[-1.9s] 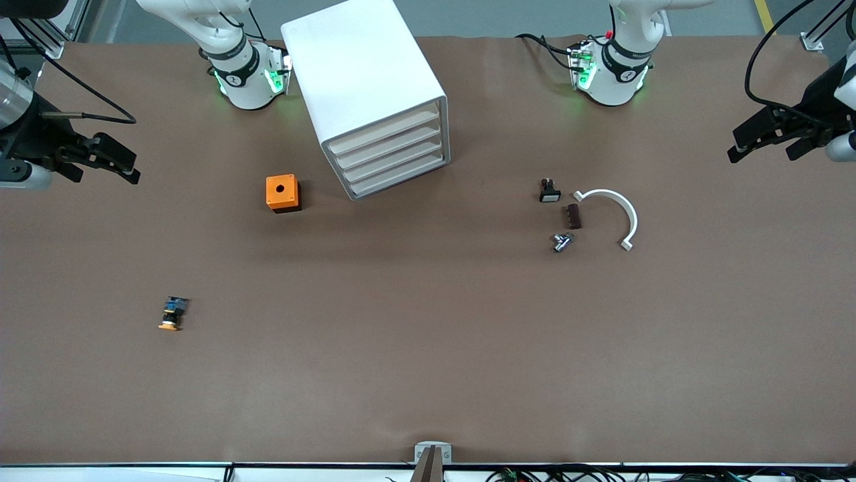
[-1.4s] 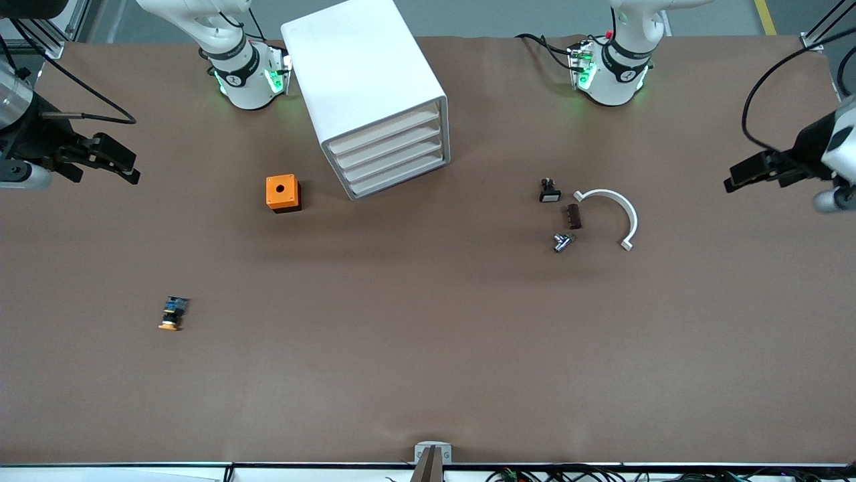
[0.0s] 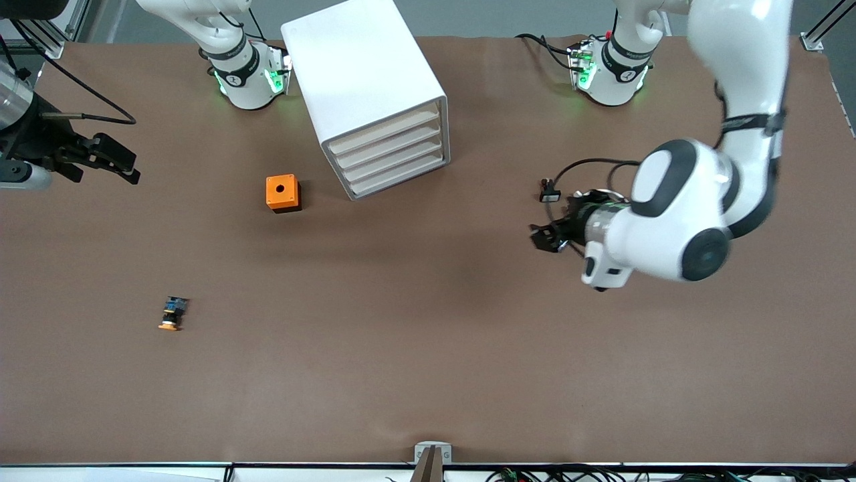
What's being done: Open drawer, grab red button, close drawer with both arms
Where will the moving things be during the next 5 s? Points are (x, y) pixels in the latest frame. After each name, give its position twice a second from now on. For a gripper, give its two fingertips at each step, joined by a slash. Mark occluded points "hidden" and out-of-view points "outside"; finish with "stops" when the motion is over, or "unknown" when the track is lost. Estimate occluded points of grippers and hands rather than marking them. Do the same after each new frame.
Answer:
white drawer: (369, 92) (369, 92) (369, 92) (369, 92) (369, 92) (369, 92) (369, 92) (369, 92) (372, 99) (382, 123) (393, 147)
robot's left gripper: (533, 228)/(567, 202) (465, 223)/(483, 187) (434, 217)/(441, 184) (417, 200)/(416, 175) (405, 173)/(405, 156) (403, 156)/(402, 143) (400, 148)/(398, 136) (398, 141)/(397, 135) (398, 139)/(397, 136) (406, 153)/(405, 150) (420, 176)/(420, 174)
robot's right gripper: (84, 178)/(136, 179) (83, 178)/(136, 179) (89, 178)/(140, 180) (114, 206)/(162, 208) (124, 218)/(171, 219) (119, 220)/(166, 223) (128, 215)/(173, 227) (172, 204)/(211, 228) (210, 197)/(245, 225) (238, 191)/(272, 220) (283, 184)/(317, 212)

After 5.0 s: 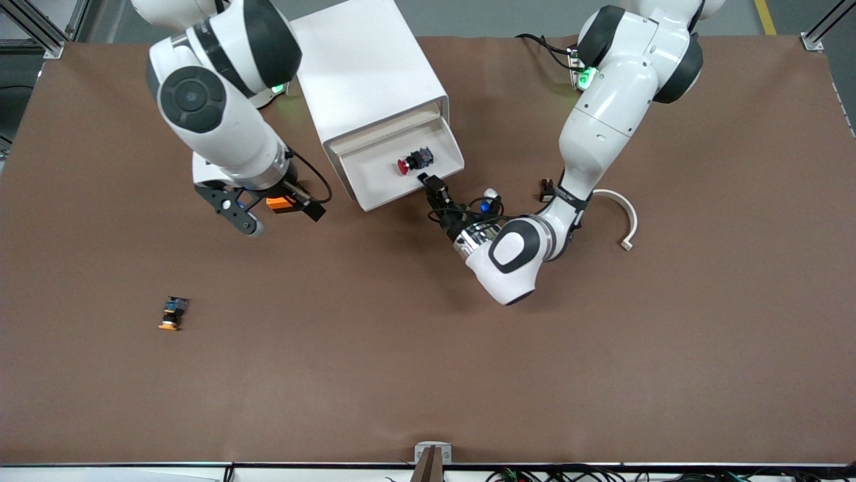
white drawer: (392, 146) (403, 169) stops
red push button: (416, 161) (427, 182) (427, 185) (427, 185) (427, 185) (427, 185) (427, 187) (415, 201) (348, 239) (239, 293) (215, 307)
robot's left gripper: (419, 176)/(419, 173) (432, 197)/(432, 194) (438, 209)/(438, 197) (444, 235)/(456, 205) (461, 256)/(481, 224) (478, 278)/(503, 251) (488, 284)/(519, 261) (472, 284)/(507, 264) (474, 288)/(509, 267) (458, 280)/(492, 259) (426, 256)/(460, 238)
robot's right gripper: (281, 184)/(315, 212) (348, 173)/(378, 201) (390, 172)/(417, 200) (405, 175)/(430, 202) (413, 175)/(436, 202) (418, 172)/(440, 197) (424, 177)/(438, 193) (422, 185)/(433, 197) (336, 229)/(352, 239) (233, 281)/(250, 285) (209, 297)/(225, 298)

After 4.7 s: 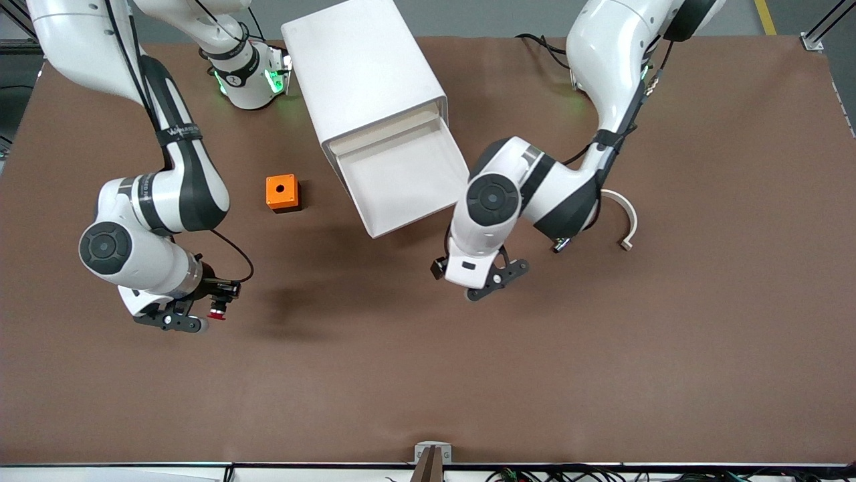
white drawer: (403, 171) (402, 170) (400, 166) (391, 145) (381, 121) (376, 110) (372, 100) (369, 92) stops
robot's left gripper: (444, 271)/(479, 251) (417, 247)/(451, 231) (399, 228)/(434, 214) (385, 209)/(418, 194) (370, 187)/(403, 172) (364, 176)/(396, 159) (363, 171)/(394, 154) (367, 184)/(398, 165) (409, 194)/(445, 172) (577, 212)/(614, 192) (680, 203)/(723, 194)
robot's right gripper: (217, 292)/(234, 295) (201, 300)/(217, 301) (206, 303)/(222, 303) (209, 303)/(224, 302) (194, 302)/(229, 301) (173, 278)/(212, 277) (148, 241)/(193, 239) (121, 203)/(170, 206) (106, 208)/(157, 208) (89, 201)/(140, 203) (100, 197)/(150, 197)

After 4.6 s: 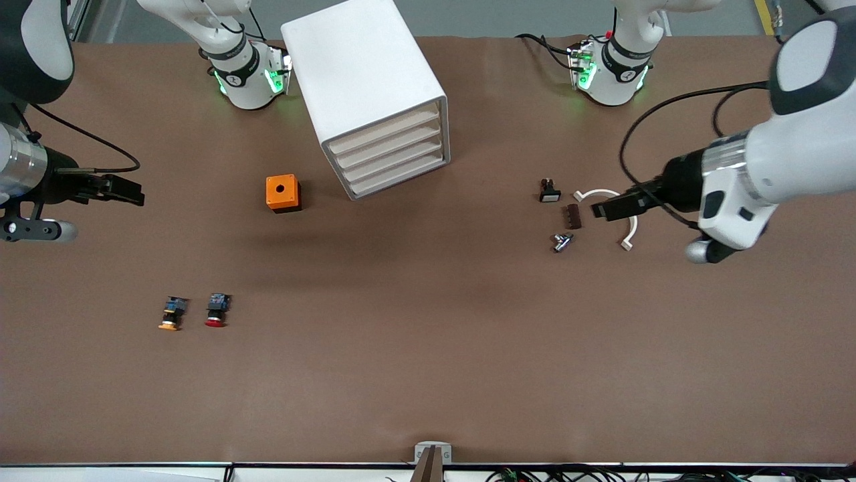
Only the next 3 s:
robot's left gripper: (593, 211)/(630, 192) (690, 201)/(734, 193) (738, 185)/(785, 181) (735, 203)/(785, 201) (732, 192)/(787, 192) (734, 192)/(789, 191) (739, 189)/(794, 187)
robot's right gripper: (90, 199)/(141, 200) (100, 197)/(151, 197) (97, 205)/(149, 206) (87, 199)/(140, 199) (87, 190)/(139, 190) (78, 180)/(131, 180) (77, 172)/(130, 172)

